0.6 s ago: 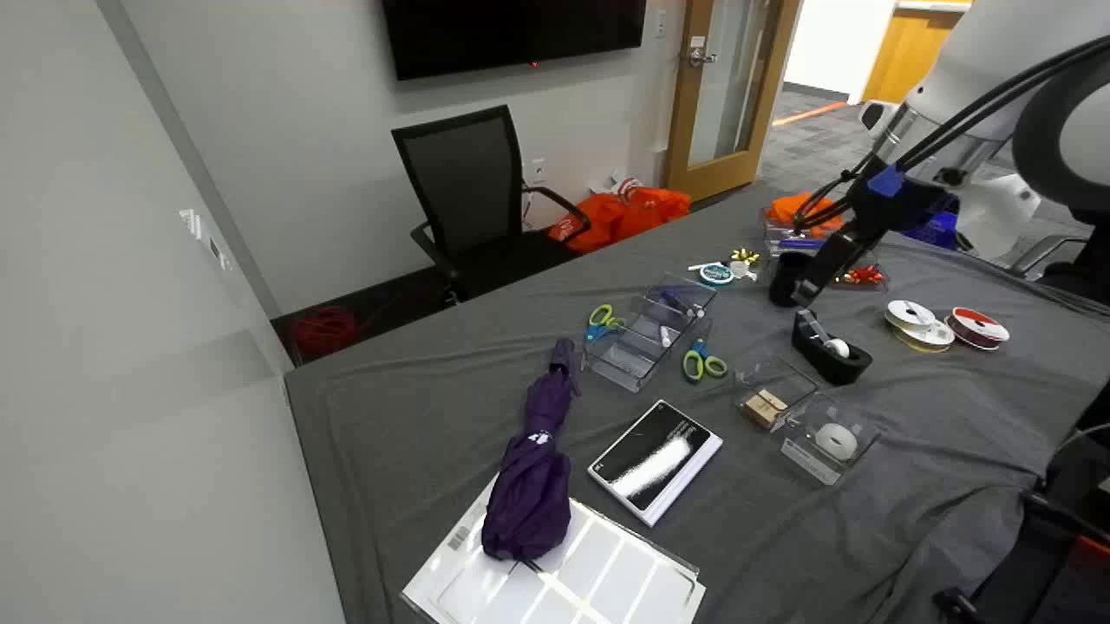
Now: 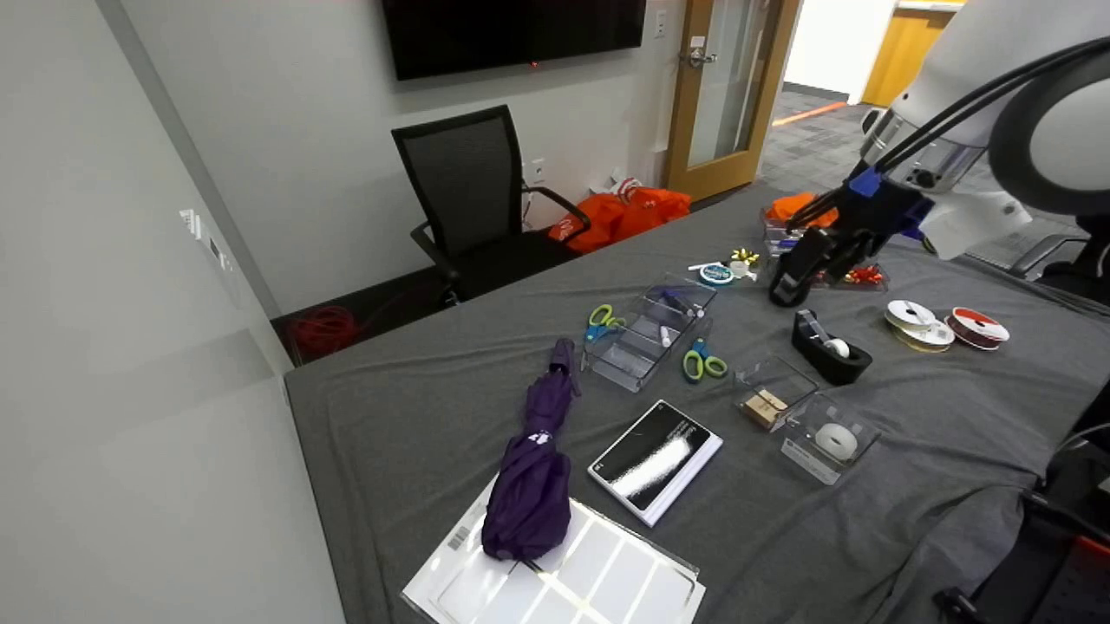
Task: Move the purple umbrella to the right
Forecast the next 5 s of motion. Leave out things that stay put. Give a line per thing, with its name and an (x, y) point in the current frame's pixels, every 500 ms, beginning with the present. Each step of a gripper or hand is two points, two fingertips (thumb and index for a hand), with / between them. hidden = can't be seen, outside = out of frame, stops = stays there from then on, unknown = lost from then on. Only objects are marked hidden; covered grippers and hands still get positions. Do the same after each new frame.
human hand: outside outside outside (1072, 166)/(1053, 172) (1040, 182)/(1021, 188) outside outside outside outside outside outside
gripper: (827, 277)/(785, 294) (755, 290)/(703, 285) (752, 288)/(699, 283) (714, 296)/(659, 285) (644, 329)/(592, 315) (610, 357)/(560, 346) (591, 388)/(543, 374) (578, 395)/(533, 379) (571, 400)/(526, 382) (563, 404)/(537, 396) (563, 403)/(547, 398)

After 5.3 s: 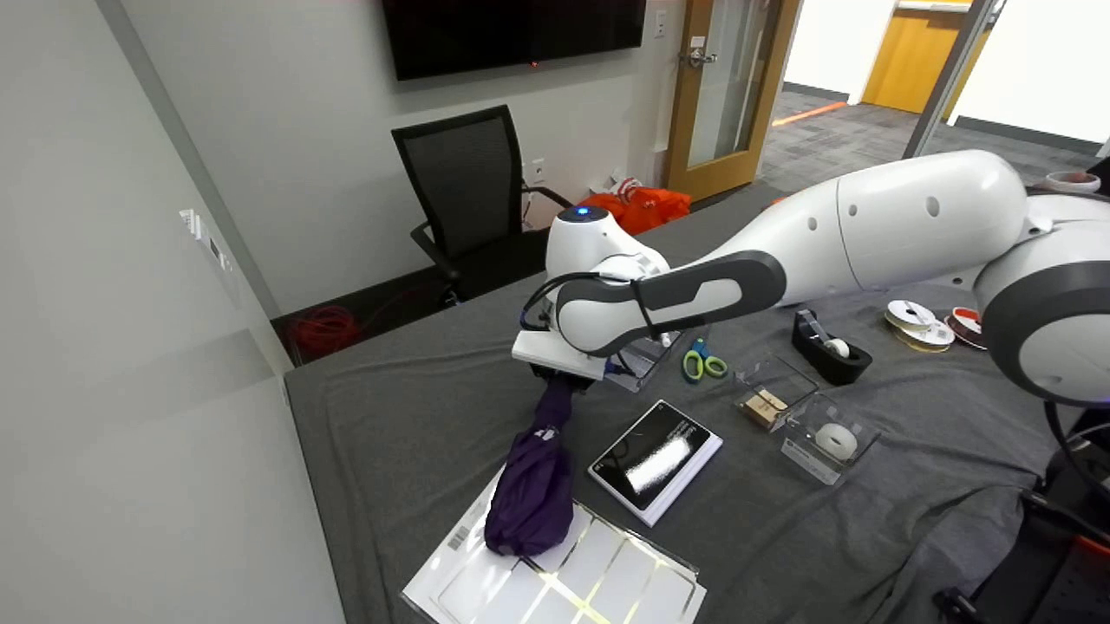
purple folded umbrella: (536, 463) (531, 437) (603, 440) (681, 445) (759, 451) (829, 465) (859, 484) (853, 497) (831, 515) (810, 523) (807, 523)
gripper: (568, 397)/(552, 393) (559, 361)/(543, 357) (582, 347)/(564, 346) (638, 352)/(619, 356) (682, 368)/(667, 377) (740, 404)/(732, 419) (758, 426)/(753, 443) (749, 433)/(738, 446) (738, 428)/(723, 440) (720, 433)/(697, 449) (714, 413)/(671, 442)

